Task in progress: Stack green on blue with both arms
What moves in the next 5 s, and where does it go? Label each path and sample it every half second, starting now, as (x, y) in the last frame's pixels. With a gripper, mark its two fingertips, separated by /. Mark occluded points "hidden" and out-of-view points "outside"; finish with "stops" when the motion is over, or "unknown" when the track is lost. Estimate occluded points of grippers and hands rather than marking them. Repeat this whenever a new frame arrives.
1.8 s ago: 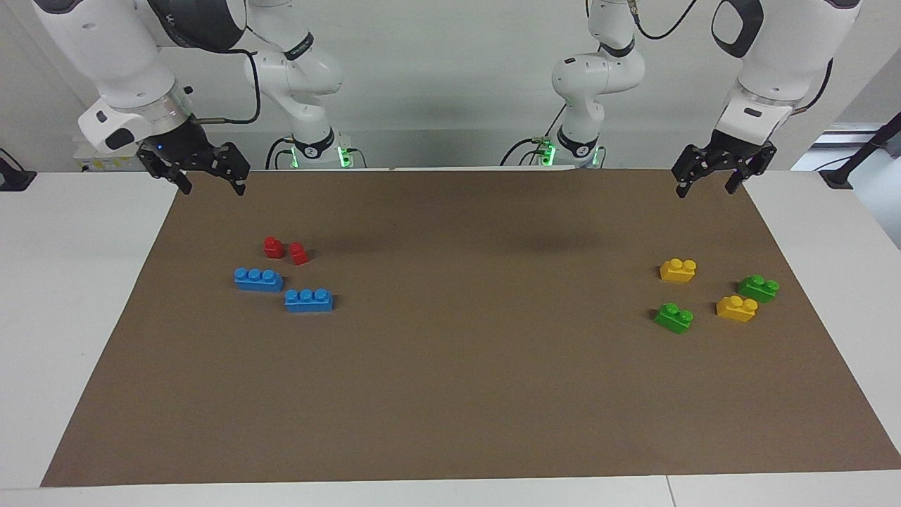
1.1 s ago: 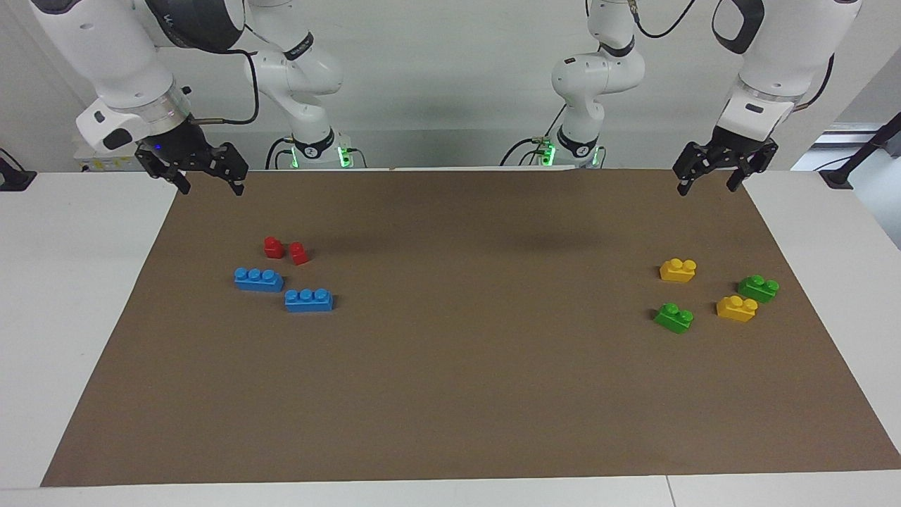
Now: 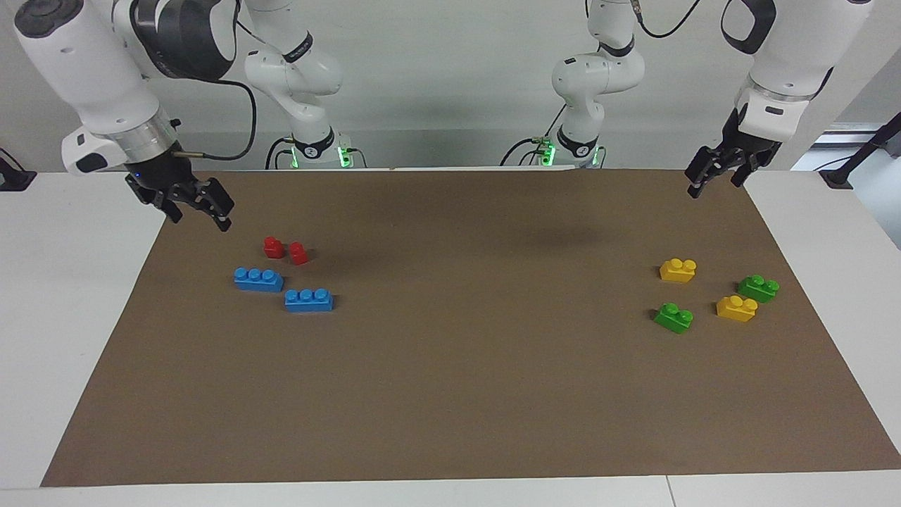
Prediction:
robot's left gripper: (696, 193)/(737, 183) (698, 197)/(732, 182) (697, 215)/(719, 193) (685, 248)/(699, 221) (681, 280)/(693, 252) (683, 308)/(694, 279) (690, 329)/(699, 300) (689, 337)/(697, 308) (678, 335)/(687, 307) (677, 335)/(686, 307) (678, 330)/(681, 320)
robot's right gripper: (178, 218)/(224, 224) (234, 248)/(251, 276) (268, 257)/(266, 291) (277, 265)/(270, 299) (283, 273)/(275, 306) (292, 277)/(284, 310) (292, 284)/(285, 315) (300, 288)/(292, 319) (304, 289)/(296, 320) stops

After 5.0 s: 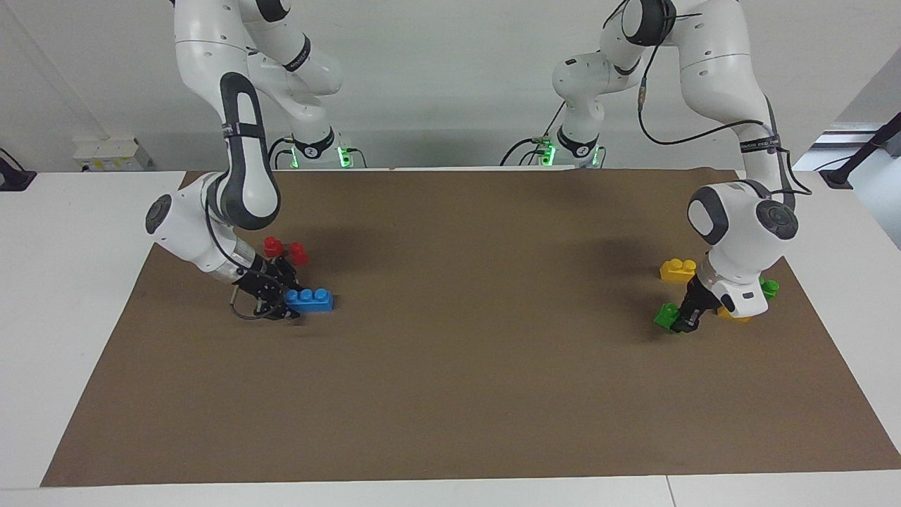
long blue brick: (308, 300) (309, 301) (325, 292) (375, 269) (436, 258) (454, 258) (460, 266) (465, 271) stops
small green brick: (673, 318) (673, 318) (677, 314) (670, 297) (619, 259) (561, 247) (518, 238) (498, 240) (490, 245) (482, 251) (473, 259)
robot's left gripper: (677, 330)/(681, 320) (679, 331)/(682, 321) (683, 324)/(685, 313) (664, 298)/(663, 285) (623, 267)/(620, 254) (565, 254)/(560, 242) (527, 247)/(523, 235) (506, 248)/(502, 237) (500, 253)/(496, 243) (487, 260)/(483, 250) (483, 268)/(479, 258)
robot's right gripper: (303, 295)/(298, 316) (302, 300)/(299, 312) (322, 287)/(320, 300) (398, 256)/(399, 269) (430, 259)/(430, 271) (445, 257)/(445, 268) (450, 262)/(450, 273) (457, 269)/(457, 280) stops

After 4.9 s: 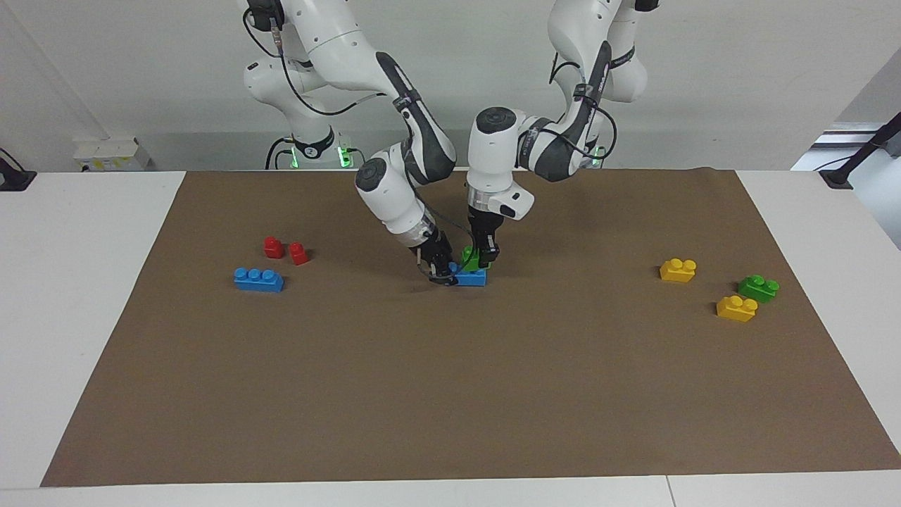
robot's left gripper: (484, 267)/(480, 257) (480, 268)/(476, 259) (480, 270)/(476, 260) (480, 274)/(476, 264) (485, 282)/(477, 257) (501, 276)/(492, 250) (520, 277)/(511, 251) (548, 272)/(545, 242) (590, 266)/(594, 235) (632, 253)/(647, 224) (657, 228)/(691, 211)
robot's right gripper: (456, 273)/(456, 284) (456, 273)/(456, 284) (456, 273)/(456, 284) (456, 273)/(456, 284) (456, 273)/(456, 284) (455, 272)/(455, 285) (446, 270)/(444, 295) (417, 276)/(415, 302) (346, 260)/(358, 286) (270, 230)/(305, 242) (218, 197)/(267, 195)

